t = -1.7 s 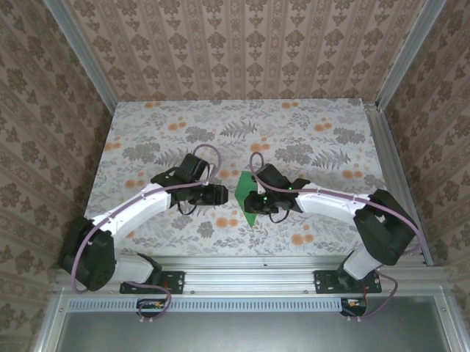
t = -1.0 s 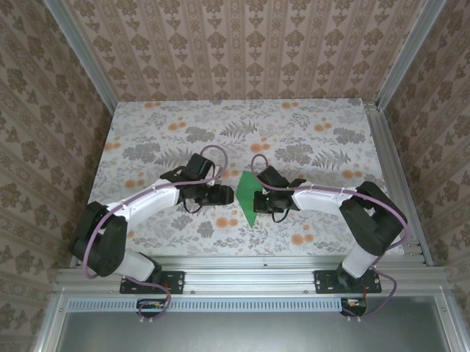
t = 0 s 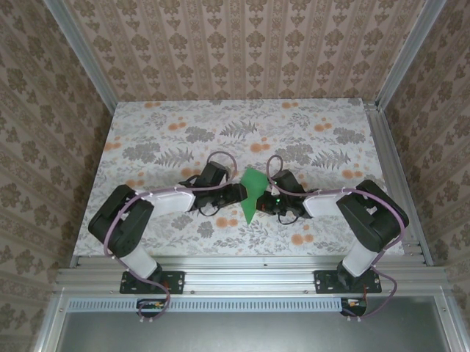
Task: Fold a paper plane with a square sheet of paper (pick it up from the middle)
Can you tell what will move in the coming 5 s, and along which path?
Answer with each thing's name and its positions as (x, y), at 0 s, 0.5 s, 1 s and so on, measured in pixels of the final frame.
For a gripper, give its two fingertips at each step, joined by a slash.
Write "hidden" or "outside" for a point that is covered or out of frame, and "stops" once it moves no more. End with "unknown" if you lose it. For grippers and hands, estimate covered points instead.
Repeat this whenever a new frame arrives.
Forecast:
green folded paper: (252, 191) (252, 191) (252, 191) (254, 192) (256, 193) (259, 192) (261, 193) stops
robot's left gripper: (233, 200)/(245, 196) (236, 196)/(245, 192) (240, 194)/(244, 192) (243, 196)/(244, 196) (246, 195)/(248, 195) (254, 197)/(256, 197) stops
robot's right gripper: (257, 207)/(257, 207) (257, 207)/(257, 207) (257, 207)/(257, 207) (257, 207)/(257, 207) (258, 207)/(259, 207) (259, 207)/(260, 207) (260, 207)/(260, 207) (265, 206)/(265, 206) (265, 203)/(267, 204) stops

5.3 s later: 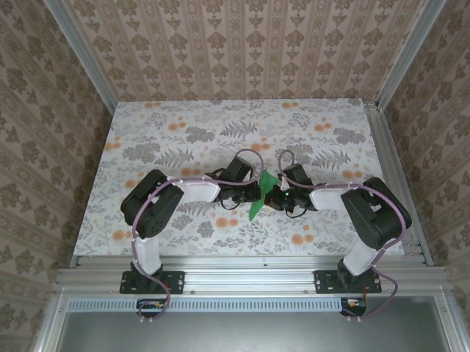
robot's left gripper: (257, 196)/(259, 196) (260, 193)/(262, 193) (259, 195)/(262, 195) (259, 194)/(266, 192) (262, 190)/(270, 189) (263, 189)/(268, 188) (262, 198)/(269, 197) (264, 203)/(267, 203) (262, 206)/(264, 206) stops
robot's right gripper: (264, 203)/(264, 204) (264, 203)/(264, 204) (264, 203)/(264, 204) (266, 202)/(267, 202) (272, 192)/(275, 196) (269, 192)/(272, 195) (274, 197)/(275, 198) stops

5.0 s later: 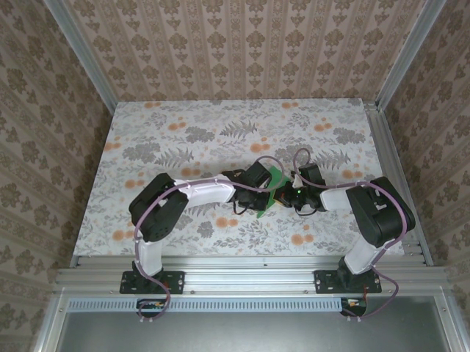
green folded paper: (273, 189) (273, 189) (273, 189) (273, 188) (275, 188) (278, 189) (281, 188) (283, 189) (282, 196) stops
robot's left gripper: (262, 206)/(262, 206) (262, 206)/(262, 206) (260, 206)/(260, 206) (259, 204)/(259, 204) (260, 205)/(261, 206) (262, 205)/(262, 205) (263, 204)/(263, 204) (263, 204)/(264, 205) (257, 204)/(262, 211) (254, 206)/(262, 214) (254, 207)/(263, 215)
robot's right gripper: (272, 198)/(273, 199) (272, 198)/(273, 199) (273, 191)/(276, 194) (271, 185)/(275, 193) (279, 179)/(282, 188) (277, 173)/(280, 182) (274, 183)/(278, 189) (276, 189)/(276, 189) stops

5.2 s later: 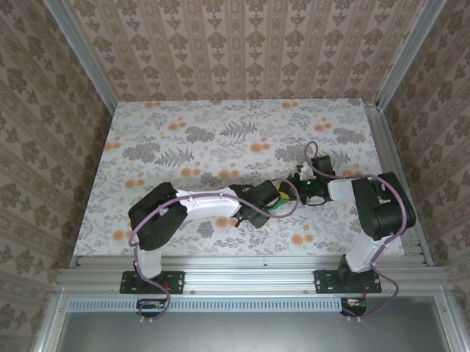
robot's left gripper: (253, 210)/(261, 218) (252, 210)/(261, 218) (253, 211)/(260, 218) (253, 212)/(260, 218) (254, 212)/(260, 217) (254, 212)/(260, 217) (255, 212)/(262, 217) (260, 204)/(266, 208) stops
robot's right gripper: (276, 191)/(276, 192) (275, 193)/(275, 193) (276, 196)/(276, 196) (278, 201)/(278, 201) stops

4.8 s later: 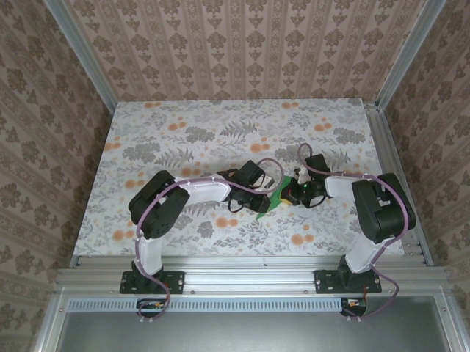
robot's left gripper: (262, 207)/(266, 208) (262, 206)/(266, 208) (262, 206)/(266, 208) (262, 207)/(265, 208) (262, 207)/(265, 208) (262, 207)/(266, 209) (262, 208)/(265, 211) (261, 212)/(264, 214) (256, 224)/(259, 226) (260, 215)/(263, 216) (266, 210)/(267, 210)

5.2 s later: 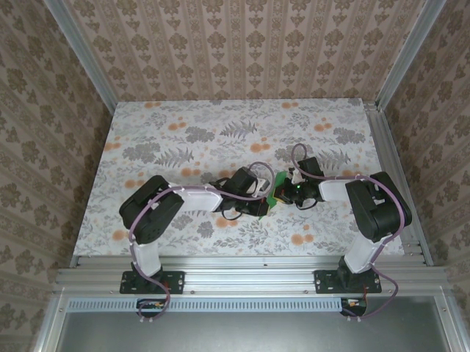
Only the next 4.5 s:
robot's left gripper: (267, 211)/(267, 211) (265, 214)/(265, 214) (264, 224)/(264, 224) (261, 214)/(261, 214) (266, 207)/(267, 207) stops

